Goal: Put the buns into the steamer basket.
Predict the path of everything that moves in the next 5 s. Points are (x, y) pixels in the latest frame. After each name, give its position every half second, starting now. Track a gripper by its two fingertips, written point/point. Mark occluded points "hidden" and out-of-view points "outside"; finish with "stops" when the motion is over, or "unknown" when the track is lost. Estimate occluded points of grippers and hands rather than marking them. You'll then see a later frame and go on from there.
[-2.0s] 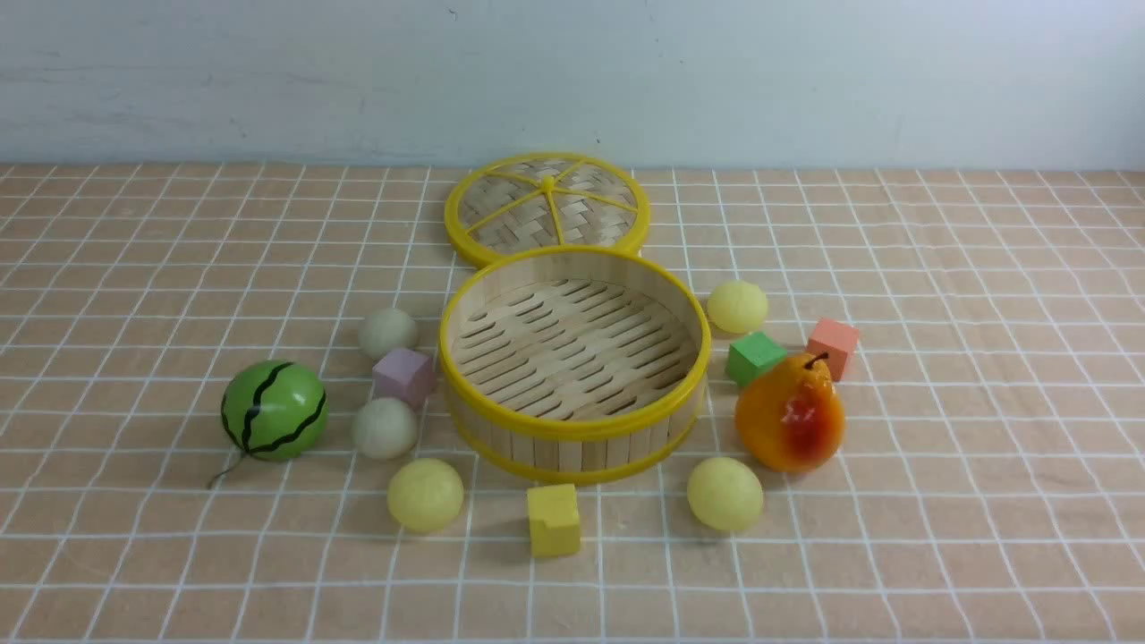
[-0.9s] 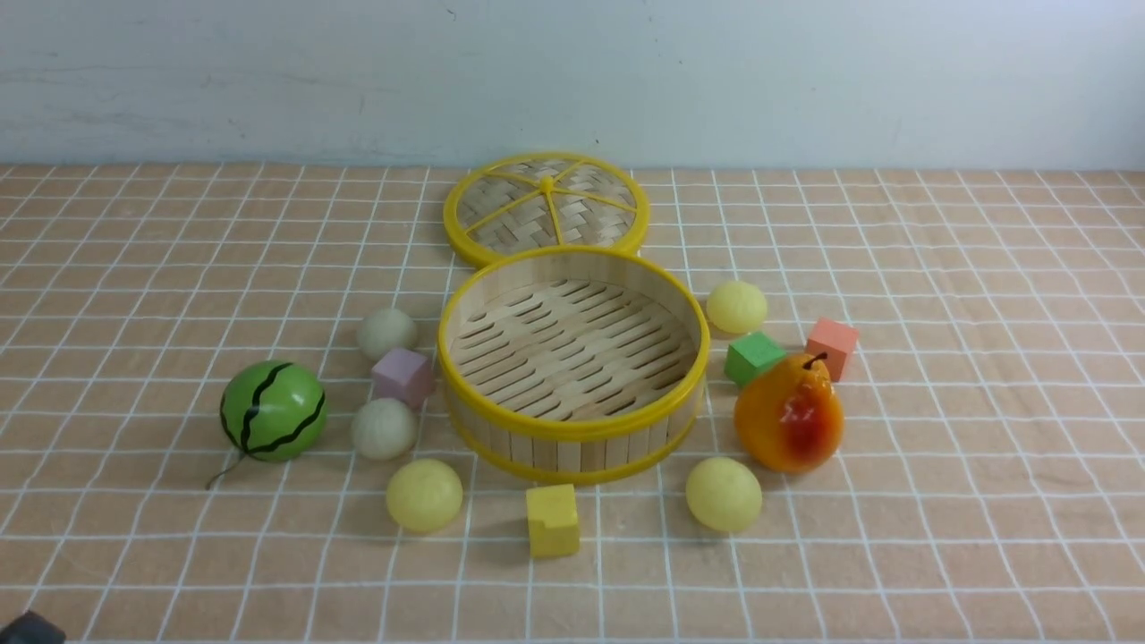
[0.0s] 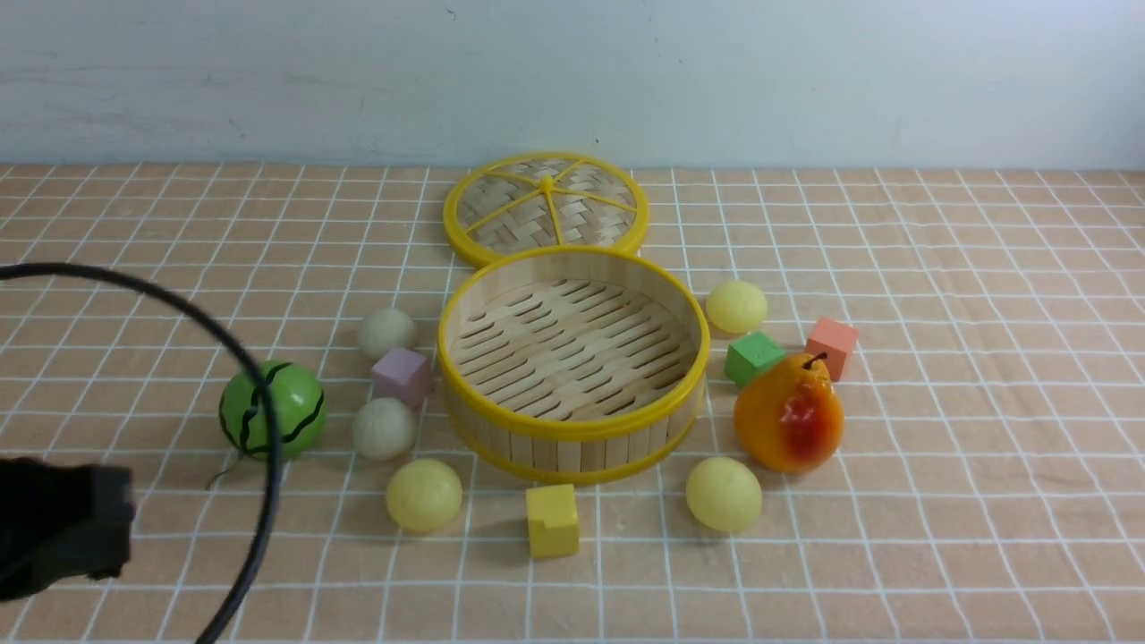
yellow bun: (424, 495) (424, 495) (426, 492) (426, 494) (438, 460) (549, 392) stops
white bun: (385, 429) hidden hidden hidden (385, 429) (385, 429) (385, 429) (385, 429) (384, 430) (393, 426) (452, 389)
robot's left gripper: (97, 548)/(97, 548) (417, 490)/(417, 490) (412, 466)/(445, 478) (426, 464)/(449, 473) (441, 440)/(441, 440) (555, 366)/(559, 368) (482, 328)/(534, 345) (365, 394)/(397, 401) (371, 395)/(407, 408) (383, 397)/(383, 397) (483, 305)/(483, 305)

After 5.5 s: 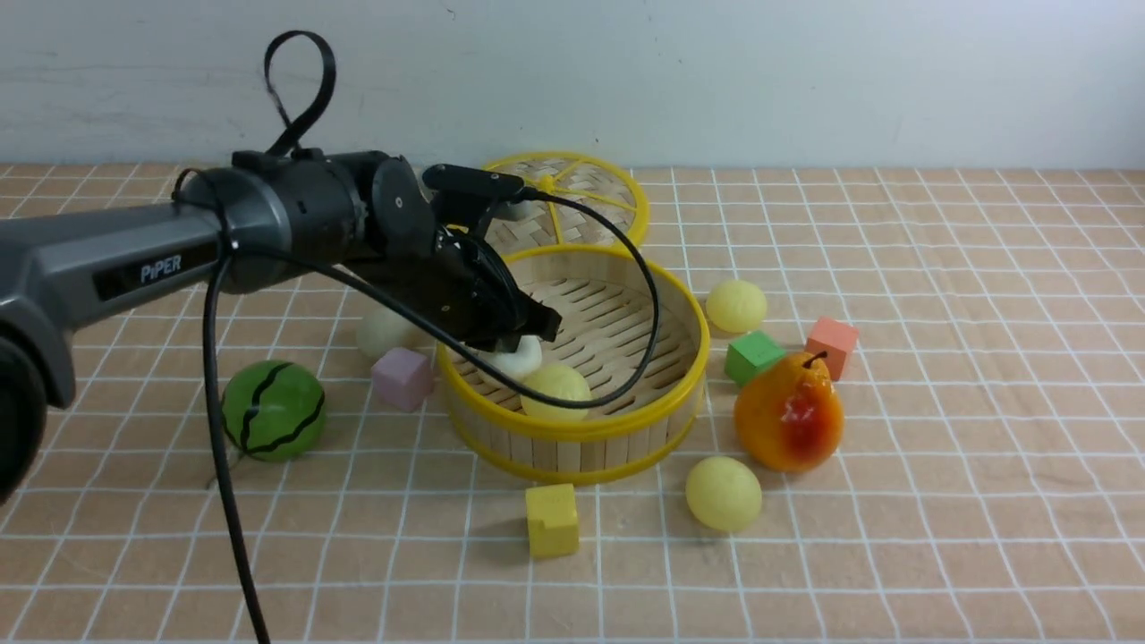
white bun: (388, 336) (388, 336) (388, 336) (382, 319) (392, 303) (463, 290) (522, 284) (528, 303) stops
robot's left gripper: (513, 341)/(518, 342) (423, 240)/(469, 248) (374, 297)/(407, 305) (381, 306)/(405, 313) (379, 232)/(379, 232) (489, 253)/(489, 253) (529, 256)/(529, 256) (518, 277)/(549, 287) (455, 60)/(460, 60) (215, 383)/(215, 383) (87, 559)/(87, 559)

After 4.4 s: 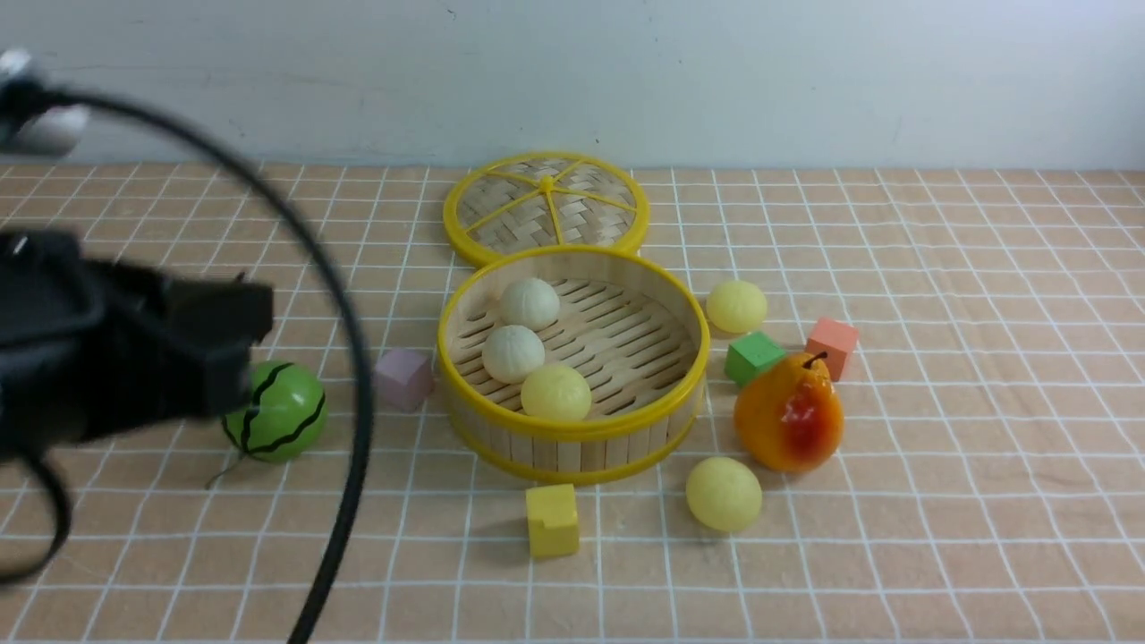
yellow bun: (725, 494) (725, 494) (725, 494) (725, 494) (725, 494) (727, 494) (728, 494) (718, 471) (659, 359) (639, 373) (634, 376)
robot's left gripper: (259, 300)/(259, 300) (83, 555)/(83, 555) (124, 604)/(124, 604) (125, 605)/(125, 605) (125, 606)/(125, 606) stops
robot's right gripper: outside outside outside outside (867, 507)/(900, 500) (718, 496)/(757, 481) (701, 481)/(739, 469) (730, 469)/(733, 468) (652, 310)/(655, 309) (632, 365)/(652, 356) (705, 249)/(760, 232)

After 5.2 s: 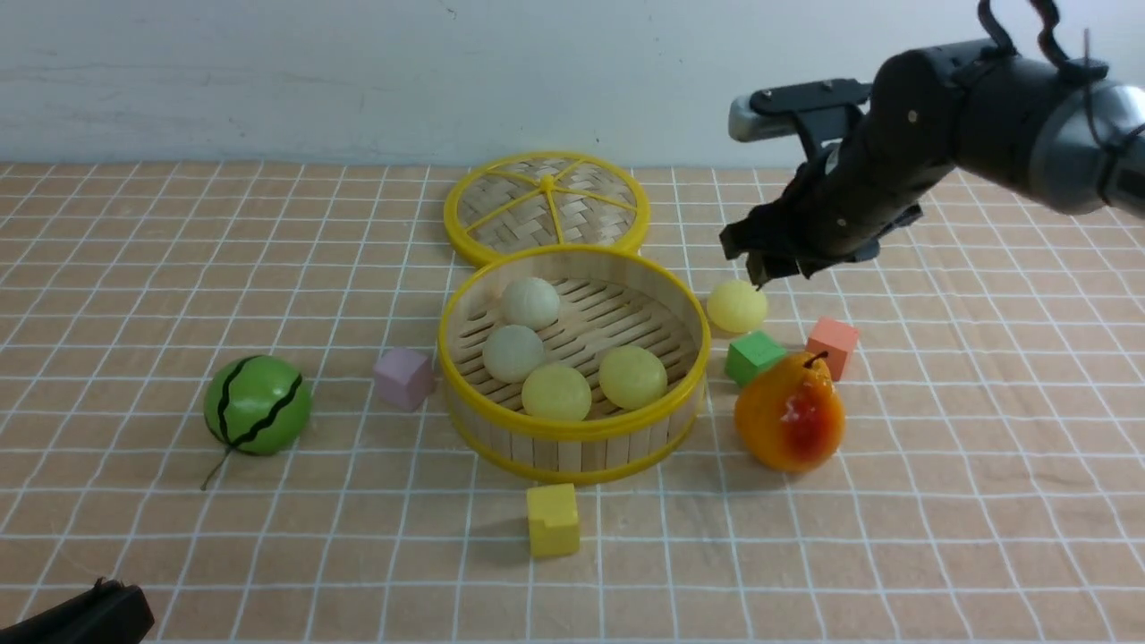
yellow bun: (737, 308) (739, 303) (740, 298) (722, 299) (674, 309) (626, 320) (607, 324) stops
robot's right gripper: (752, 276)/(797, 266) (722, 273)/(762, 265) (724, 293)/(751, 288) (754, 220)/(756, 219) (618, 271)/(622, 270) (589, 292)/(644, 284) (737, 286)/(751, 284) (839, 445)/(840, 445) (970, 405)/(970, 405) outside outside

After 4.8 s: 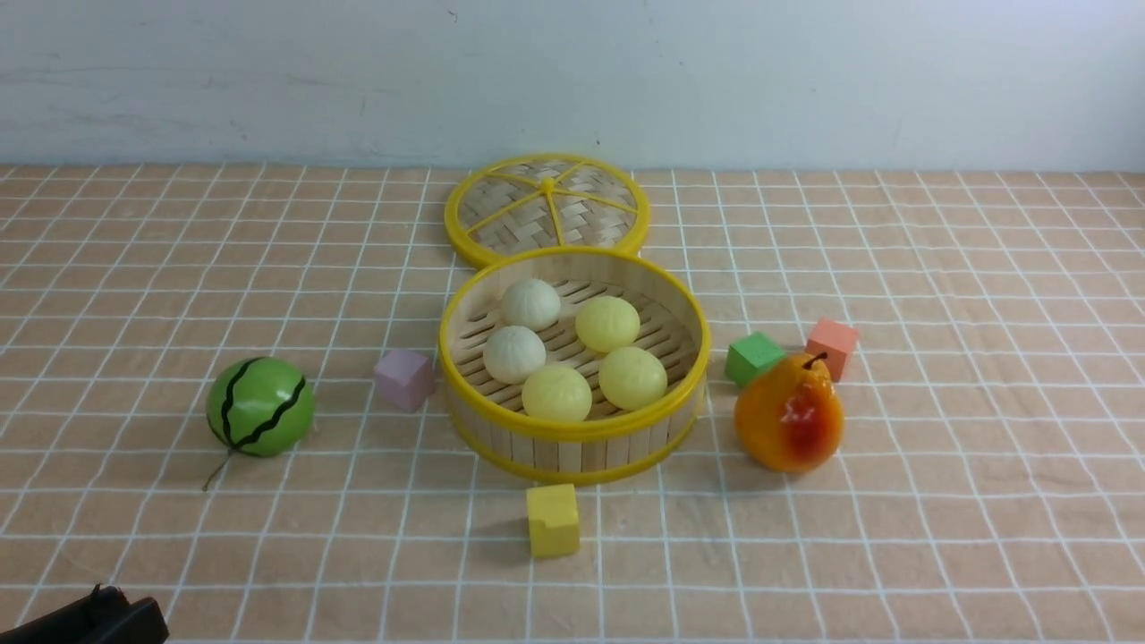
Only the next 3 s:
robot's left gripper: (116, 612)/(148, 623) (115, 612)/(149, 624) (102, 597)/(140, 611) outside outside stops

